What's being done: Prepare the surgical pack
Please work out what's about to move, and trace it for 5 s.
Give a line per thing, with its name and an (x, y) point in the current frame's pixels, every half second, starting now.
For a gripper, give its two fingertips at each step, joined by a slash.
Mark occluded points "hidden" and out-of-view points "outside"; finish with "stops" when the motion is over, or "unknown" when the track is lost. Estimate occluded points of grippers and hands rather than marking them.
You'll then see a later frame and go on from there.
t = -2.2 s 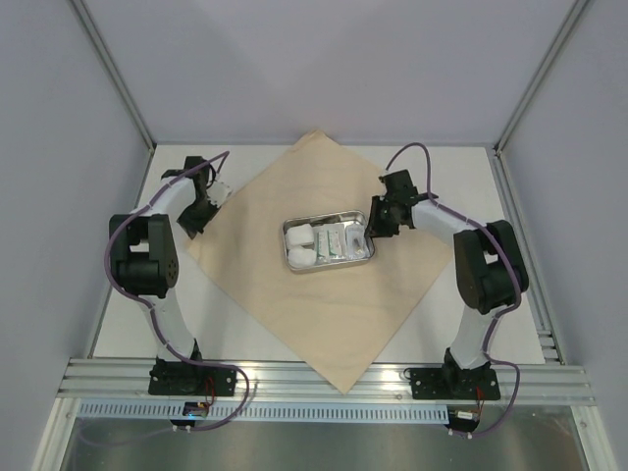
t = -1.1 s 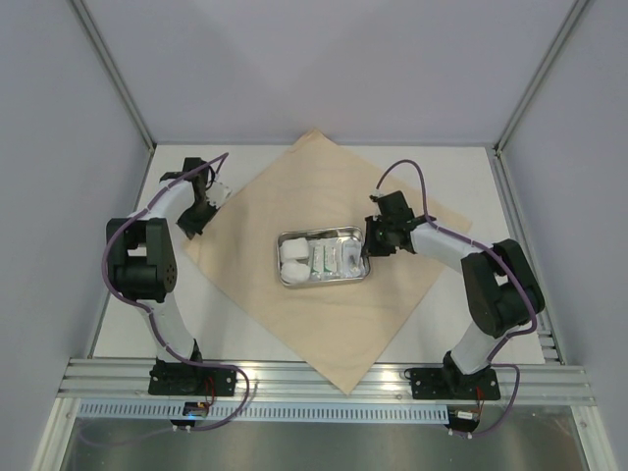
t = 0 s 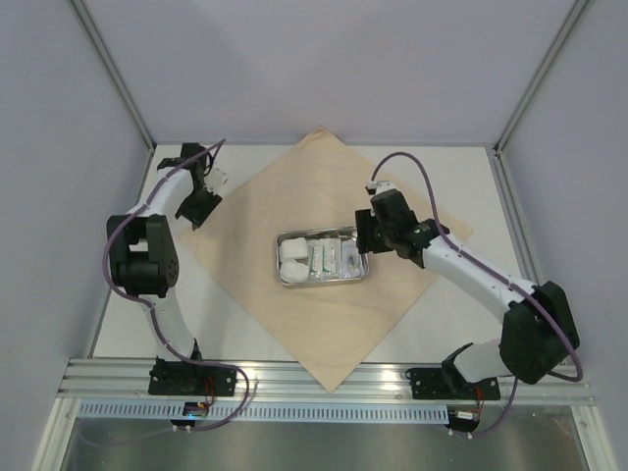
beige wrapping cloth: (326, 246) (326, 246) (326, 246) (325, 243) (323, 233) (323, 223) (323, 220) stops
robot's left gripper: (179, 218)/(196, 229) (173, 246)/(194, 258) (173, 269)/(195, 280) (175, 266)/(197, 277) (190, 237)/(210, 250) (221, 207)/(238, 220) (240, 203)/(255, 216) (249, 205)/(263, 218) (258, 218)/(272, 230) (263, 229)/(276, 240) (271, 237)/(271, 237)
robot's right gripper: (357, 245)/(375, 242) (323, 377)/(326, 355) (327, 388)/(331, 368) (329, 363)/(329, 363) (316, 264)/(316, 264) (314, 209)/(314, 209) (315, 204)/(316, 204) (321, 195)/(337, 190) (345, 188)/(362, 185) (365, 215)/(376, 214) (361, 229)/(369, 228)

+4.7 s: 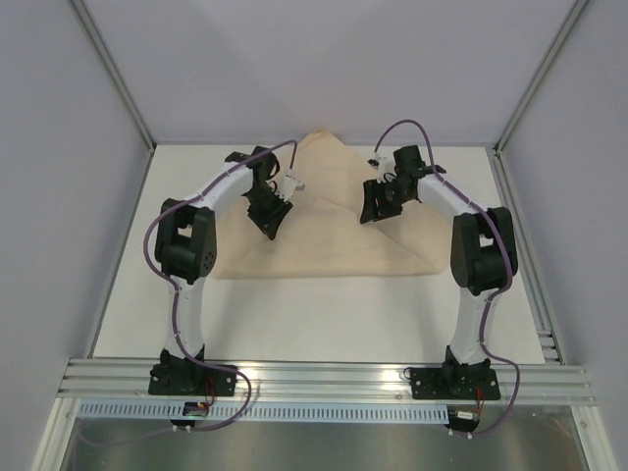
robot's left gripper: (267, 233)/(275, 239) (269, 235)/(269, 235) (264, 228)/(264, 228) (266, 232)/(275, 239) (271, 239)/(271, 239) (266, 226)/(266, 226) (262, 222)/(264, 224) (269, 247)/(270, 248) (268, 247)/(272, 250) (263, 247)/(268, 251) (262, 256)/(266, 260)
robot's right gripper: (362, 221)/(373, 219) (362, 228)/(364, 228) (363, 226)/(365, 226) (362, 222)/(363, 223) (361, 219)/(363, 219) (361, 215)/(372, 216) (383, 198)/(390, 197) (376, 240)/(376, 240) (380, 243)/(380, 243) (379, 248)/(379, 248) (381, 257)/(381, 257)

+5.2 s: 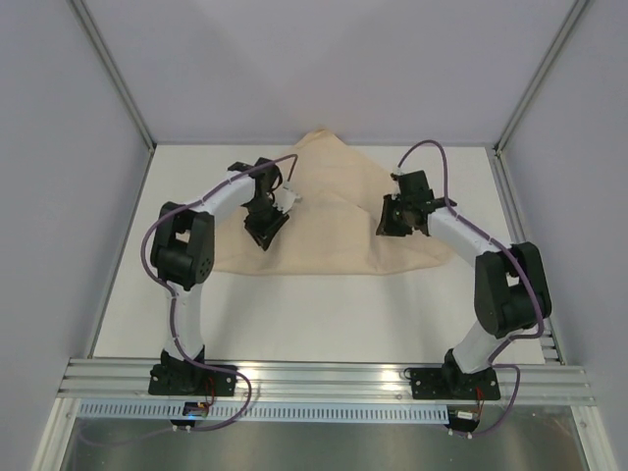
robot's left gripper: (261, 244)/(267, 249) (259, 222)/(268, 229) (259, 225)/(268, 231) (259, 226)/(268, 232) (258, 225)/(266, 231) (257, 224)/(266, 230) (256, 229)/(265, 236) (256, 238)/(265, 244) (255, 236)/(264, 242) (185, 212)/(203, 215) (177, 237)/(195, 237)
robot's right gripper: (377, 232)/(381, 232) (350, 182)/(363, 183) (332, 196)/(342, 198) (331, 196)/(331, 196) (331, 188)/(331, 188) (325, 185)/(335, 190) (371, 173)/(374, 174) (381, 245)/(381, 245) (386, 237)/(390, 237) (426, 225)/(427, 225) (435, 238)/(445, 243)

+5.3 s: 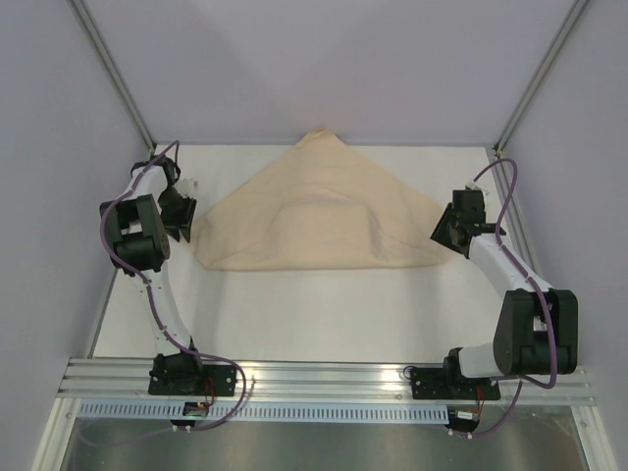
beige wrapping cloth: (323, 214) (323, 214) (324, 214) (331, 213) (340, 212) (348, 211) stops
robot's left gripper: (180, 240)/(191, 240) (177, 239)/(191, 240) (192, 238)/(192, 238) (233, 208)/(233, 208) (307, 200)/(307, 200) (344, 211)/(344, 211) (346, 215)/(359, 224) (354, 192)/(368, 207) (280, 217)/(297, 230) (274, 233)/(290, 248) (276, 234)/(292, 251)
robot's right gripper: (436, 236)/(446, 241) (436, 237)/(445, 241) (434, 237)/(443, 242) (402, 234)/(408, 236) (377, 234)/(382, 236) (374, 235)/(378, 237) (373, 235)/(379, 237) (382, 209)/(393, 213) (350, 201)/(363, 203) (357, 214)/(357, 214) (361, 213)/(361, 213)

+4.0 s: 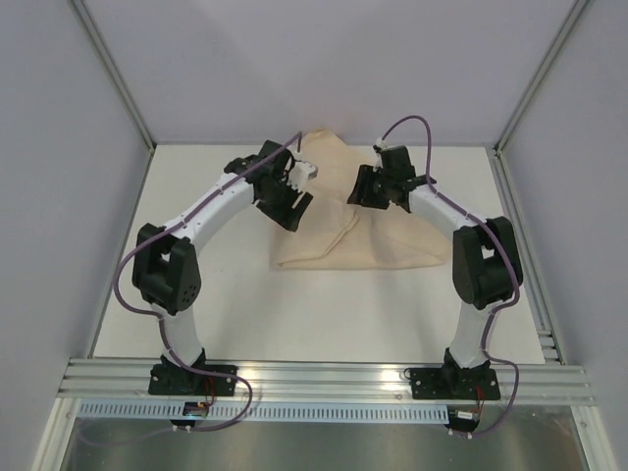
beige wrapping cloth: (349, 211) (349, 211) (349, 211) (349, 211) (349, 211) (349, 211) (347, 210) (338, 207) (329, 205) stops
robot's left gripper: (280, 217)/(297, 230) (274, 233)/(290, 248) (276, 234)/(292, 251) (277, 243)/(292, 260) (274, 251)/(289, 269) (275, 244)/(290, 262) (264, 232)/(282, 246) stops
robot's right gripper: (350, 201)/(363, 204) (357, 214)/(357, 214) (361, 213)/(361, 213) (366, 206)/(381, 208) (460, 223)/(476, 235) (459, 231)/(459, 231) (451, 219)/(451, 219) (368, 200)/(368, 200) (314, 195)/(314, 195) (308, 196)/(308, 196) (295, 213)/(301, 219)

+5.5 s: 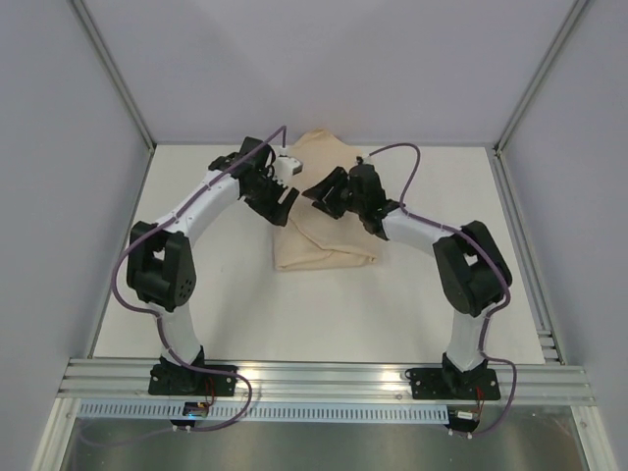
beige wrapping cloth: (325, 204) (325, 204) (325, 204) (323, 204) (317, 204) (310, 204) (308, 204) (307, 204) (307, 204) (307, 205) (311, 221)
robot's left gripper: (269, 211)/(286, 224) (284, 203)/(298, 210) (290, 211)/(292, 212) (288, 207)/(288, 207) (274, 216)/(274, 216) (269, 214)/(269, 214) (267, 214)/(267, 214) (254, 208)/(265, 216) (248, 208)/(263, 216) (257, 240)/(257, 240) (259, 246)/(259, 246)
robot's right gripper: (306, 192)/(315, 202) (370, 203)/(380, 211) (383, 219)/(396, 226) (374, 227)/(379, 229) (353, 241)/(353, 241) (336, 231)/(336, 231) (323, 249)/(323, 249) (343, 204)/(356, 203) (345, 223)/(356, 223) (346, 227)/(349, 227) (350, 241)/(353, 241)

